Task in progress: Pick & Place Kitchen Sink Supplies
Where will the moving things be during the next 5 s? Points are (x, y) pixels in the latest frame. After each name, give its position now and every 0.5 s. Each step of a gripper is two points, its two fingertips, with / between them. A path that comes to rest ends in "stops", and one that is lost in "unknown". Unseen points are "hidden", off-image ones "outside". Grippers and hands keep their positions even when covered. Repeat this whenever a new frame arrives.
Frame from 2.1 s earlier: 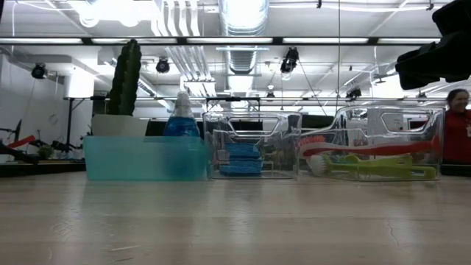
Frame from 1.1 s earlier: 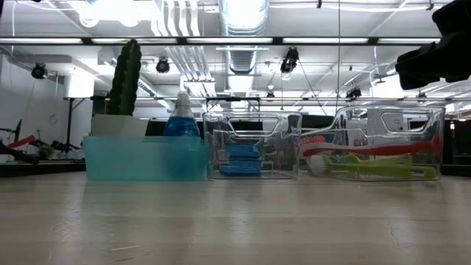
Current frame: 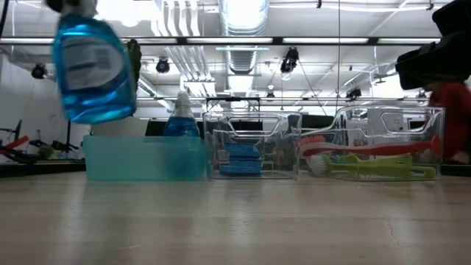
blue dish soap bottle with white label: (92, 62) (166, 50) (172, 75) (175, 102) (179, 119) (179, 122) (178, 129) (179, 130) (179, 137) stops
robot's left gripper: (89, 11)/outside (150, 19)/(152, 6) (162, 48)/(164, 40) (171, 74)/(172, 70) (178, 86)/(177, 83) (180, 89)/(180, 86) (178, 95)/(178, 92) (179, 96)/(179, 92) (177, 102)/(177, 98) (178, 104)/(178, 99) (159, 92)/(159, 86)

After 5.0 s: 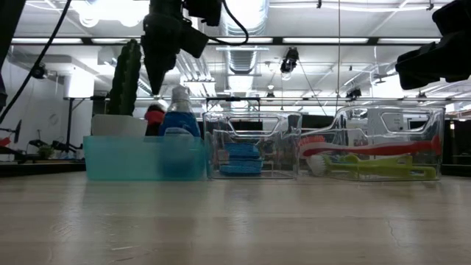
robot's left gripper: (159, 92)/(159, 86) (144, 70)/(145, 60) (129, 40)/(130, 24) outside outside outside outside outside outside outside outside

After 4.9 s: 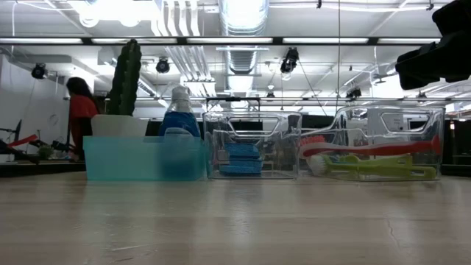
blue Dawn dish soap bottle: hidden hidden (46, 88) (94, 79) (153, 68) (169, 90) (169, 113) (168, 121) (169, 135) stops
robot's left gripper: outside outside (30, 2)/outside (133, 21)/outside (168, 25)/(167, 15) (165, 57)/(164, 50) (166, 79)/(167, 74) (167, 88)/(169, 81) (170, 103)/(172, 98) (172, 104)/(175, 97) (182, 81)/(186, 70)

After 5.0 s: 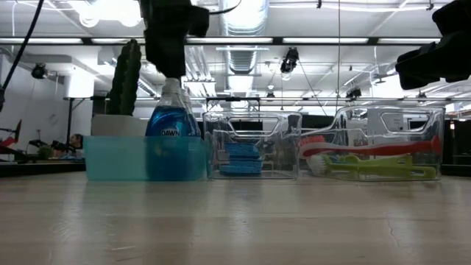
robot's left gripper: (182, 81)/(186, 70) (179, 51)/(182, 39) outside (141, 4)/(141, 3) (124, 27)/(124, 27) (110, 51)/(110, 50) (108, 64)/(108, 63) (109, 80)/(109, 80) stops

